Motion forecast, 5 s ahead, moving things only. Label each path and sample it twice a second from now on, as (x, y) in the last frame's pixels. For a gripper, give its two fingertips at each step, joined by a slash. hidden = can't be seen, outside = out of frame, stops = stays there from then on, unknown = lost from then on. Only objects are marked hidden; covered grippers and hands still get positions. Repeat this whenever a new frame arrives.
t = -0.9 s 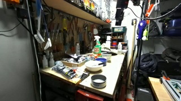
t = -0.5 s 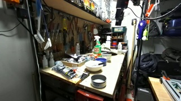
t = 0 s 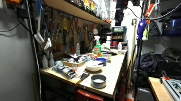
clear jar with small hardware: (109, 58) (109, 58) (109, 58) (109, 58) (109, 58) (109, 58) (109, 58) (109, 58) (108, 58) (107, 54) (106, 50)
gripper: (119, 27)/(116, 27) (117, 39)/(111, 41) (120, 47)/(113, 49) (117, 48)/(110, 49) (115, 52)/(107, 54) (114, 56)/(107, 57) (112, 56)/(106, 57) (111, 57)/(106, 57) (110, 56)/(106, 57) (110, 49)/(107, 49) (108, 49)/(106, 50)

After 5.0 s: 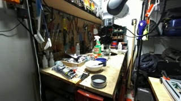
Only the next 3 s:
clear jar with small hardware: (106, 50) (105, 55) (103, 60) (101, 65) (100, 70) (100, 74) (100, 75)
gripper: (108, 49)/(106, 50) (108, 52)/(106, 53) (107, 54)/(105, 55) (101, 61)/(101, 63) (101, 66)/(102, 69) (99, 70)/(100, 74) (98, 68)/(101, 74)

